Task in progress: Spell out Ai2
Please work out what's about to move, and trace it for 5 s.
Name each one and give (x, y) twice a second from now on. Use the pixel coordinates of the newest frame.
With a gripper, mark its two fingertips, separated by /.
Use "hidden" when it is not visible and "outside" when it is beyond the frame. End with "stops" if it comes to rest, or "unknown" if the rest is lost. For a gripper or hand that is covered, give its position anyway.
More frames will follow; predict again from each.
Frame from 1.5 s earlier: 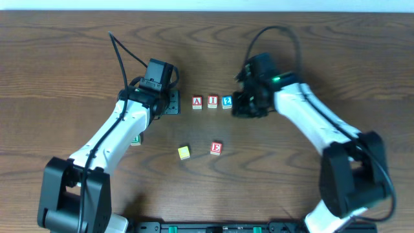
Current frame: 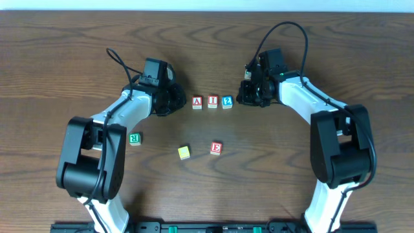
robot's left gripper: (184, 102)/(184, 102) (187, 100)/(188, 100) (189, 101)/(189, 100) (193, 102)/(194, 102) (194, 101)/(194, 101) (193, 101)/(194, 101) (185, 98)/(185, 98) (176, 89)/(177, 89) (166, 133)/(167, 133) (122, 169)/(156, 174) (120, 172)/(155, 177)
robot's right gripper: (238, 99)/(238, 99) (233, 100)/(233, 100) (228, 100)/(228, 100) (227, 100)/(227, 100) (225, 100)/(225, 100) (226, 100)/(226, 100) (235, 100)/(235, 100) (267, 95)/(267, 95) (287, 138)/(287, 138) (267, 152)/(300, 151) (267, 152)/(300, 151)

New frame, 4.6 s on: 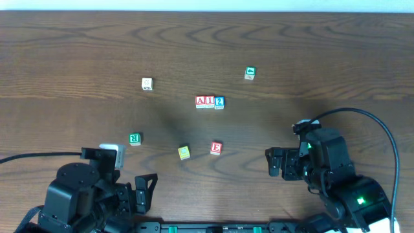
robot's left gripper: (120, 172)/(155, 177) (120, 172)/(155, 177) (108, 152)/(144, 160) (123, 154)/(154, 162) stops
robot's right gripper: (267, 152)/(300, 151) (267, 152)/(300, 151) (267, 152)/(300, 152) (267, 152)/(300, 152) (267, 152)/(300, 152) (267, 152)/(300, 152) (278, 151)/(313, 151) (295, 145)/(330, 145) (291, 149)/(326, 149) stops

